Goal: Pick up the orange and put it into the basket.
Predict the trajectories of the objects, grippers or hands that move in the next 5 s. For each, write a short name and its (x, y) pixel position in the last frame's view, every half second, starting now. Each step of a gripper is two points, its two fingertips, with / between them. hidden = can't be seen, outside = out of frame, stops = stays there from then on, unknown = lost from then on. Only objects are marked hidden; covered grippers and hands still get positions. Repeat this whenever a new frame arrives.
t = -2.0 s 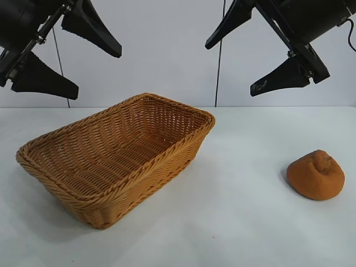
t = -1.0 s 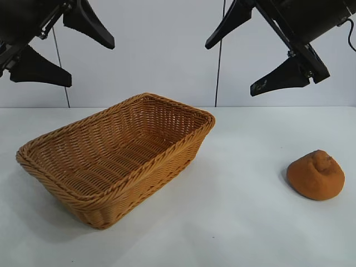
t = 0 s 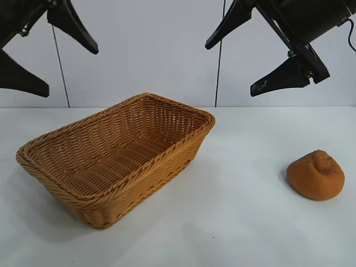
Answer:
wicker basket: (116, 157) (116, 157) (116, 157) (116, 157) (120, 150) (133, 125) (138, 134) (144, 143) (155, 153) (154, 161) (154, 161)
robot's left gripper: (57, 85)/(89, 60) (17, 127)/(62, 104) (21, 173)/(61, 150) (28, 214)/(64, 188) (49, 201)/(54, 198) (54, 145)/(59, 142) (58, 140)/(63, 138) (65, 145)/(70, 143) (82, 159)/(86, 158) (72, 164)/(100, 156) (62, 98)/(94, 90)
robot's right gripper: (218, 62)/(245, 90) (217, 63)/(245, 92) (217, 64)/(245, 93) (217, 65)/(245, 94) (217, 66)/(245, 94) (217, 66)/(245, 95) (216, 67)/(244, 97) stops

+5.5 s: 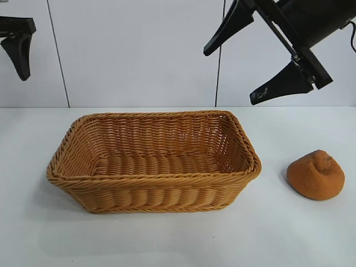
orange: (315, 176) (315, 176) (315, 176) (315, 176) (315, 176) (315, 176) (315, 176) (315, 176) (318, 163) (322, 146) (332, 93)
robot's left gripper: outside/(15, 78) outside outside stops
robot's right gripper: (216, 69)/(244, 98) (216, 71)/(245, 100) (216, 72)/(245, 102) (216, 72)/(245, 101) (236, 96)/(269, 119) (299, 132)/(341, 142) (332, 126)/outside (311, 126)/(349, 138) (302, 177)/(339, 188) (317, 188)/(323, 190) (331, 107)/(335, 108)

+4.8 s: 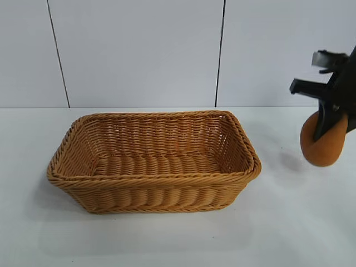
orange: (324, 138) (291, 80) (202, 82) (157, 128) (154, 153) (153, 162) stops
robot's right gripper: (323, 153)/(326, 154) (306, 87)/(310, 89) (192, 77)/(196, 79) (151, 139)/(155, 140) (148, 150)/(162, 154) (142, 139)/(178, 145) (191, 86)/(227, 82) (279, 82)/(315, 81) (310, 81)/(347, 85) (354, 108)/outside outside

